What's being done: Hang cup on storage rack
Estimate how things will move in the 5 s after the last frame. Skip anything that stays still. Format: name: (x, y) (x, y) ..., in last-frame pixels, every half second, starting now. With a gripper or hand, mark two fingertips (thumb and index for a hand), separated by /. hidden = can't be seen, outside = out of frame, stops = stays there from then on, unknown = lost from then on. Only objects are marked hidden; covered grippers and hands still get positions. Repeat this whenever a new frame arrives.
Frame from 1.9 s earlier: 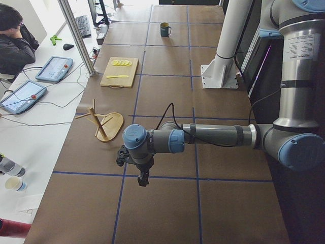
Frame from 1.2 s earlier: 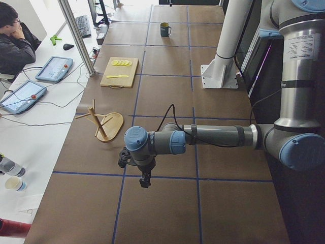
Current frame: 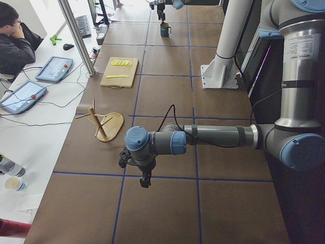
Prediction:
dark teal mug with yellow inside: (165, 29) (165, 29) (165, 29) (165, 28) (164, 28) (162, 39) (163, 57) (163, 66) (164, 68) (166, 70) (166, 70)
hand on the left: (17, 30)/(20, 25) (17, 30)/(20, 25) (17, 30)/(20, 25) (17, 30)/(20, 25) (17, 30)/(20, 25) (16, 29)/(20, 25) (14, 30)/(17, 25) (19, 36)/(22, 32) (22, 42)/(25, 42) (25, 48)/(29, 52) (27, 48)/(30, 53)
robot's right gripper: (163, 24)/(159, 20) (165, 28)/(162, 24) (165, 29)/(163, 27) (164, 28)/(164, 28) (163, 26)/(163, 25) (162, 35)/(162, 34) (166, 53)/(166, 52) (167, 64)/(167, 63) (168, 66)/(168, 66) (167, 67)/(170, 64) (165, 62)/(170, 56)

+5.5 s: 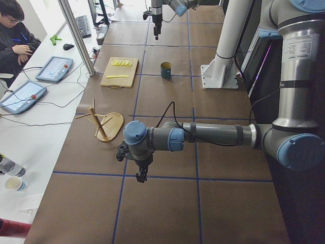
robot's left gripper: (145, 180)/(151, 162) (143, 177)/(150, 160) (141, 173)/(148, 156) (134, 168)/(143, 153) (132, 161)/(143, 147) (137, 129)/(149, 120) (146, 108)/(157, 101) (157, 92)/(167, 87) (164, 82)/(174, 78) (166, 81)/(176, 76) (166, 77)/(175, 72)
robot's right gripper: (157, 41)/(160, 36) (155, 22)/(154, 17) (164, 9)/(162, 5) (175, 2)/outside stops

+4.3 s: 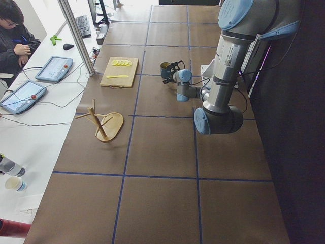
dark teal mug with yellow inside: (166, 70) (165, 70) (165, 69) (164, 69) (164, 63) (157, 59) (146, 58) (131, 60) (113, 65) (104, 69) (101, 72)
robot's left gripper: (165, 82)/(175, 77) (166, 78)/(176, 74) (164, 76)/(173, 72) (166, 75)/(169, 74) (167, 70)/(169, 69) (164, 65)/(165, 64) (155, 65)/(156, 62) (139, 63)/(139, 60) (122, 64)/(121, 61) (110, 65)/(108, 63) (101, 68)/(98, 66)

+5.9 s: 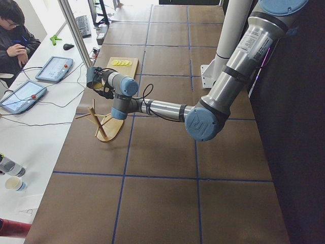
dark teal mug with yellow inside: (94, 78) (96, 85) (98, 93) (98, 98) (96, 101) (93, 104) (96, 104) (98, 104) (101, 104) (103, 104) (105, 105)
robot's left gripper: (101, 76)/(98, 75) (103, 84)/(100, 83) (104, 89)/(101, 88) (105, 95)/(102, 94) (105, 100)/(102, 99) (108, 103)/(99, 101) (111, 102)/(97, 100) (112, 97)/(98, 92) (110, 98)/(100, 85) (105, 104)/(102, 87) (104, 120)/(106, 103)

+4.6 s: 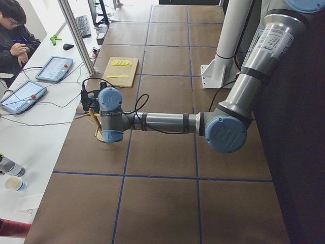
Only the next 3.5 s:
robot's left gripper: (105, 106)/(102, 89) (104, 121)/(106, 105) (101, 128)/(106, 112) (99, 133)/(106, 117) (95, 144)/(105, 129) (93, 164)/(104, 149) (106, 177)/(115, 160) (131, 179)/(137, 161)

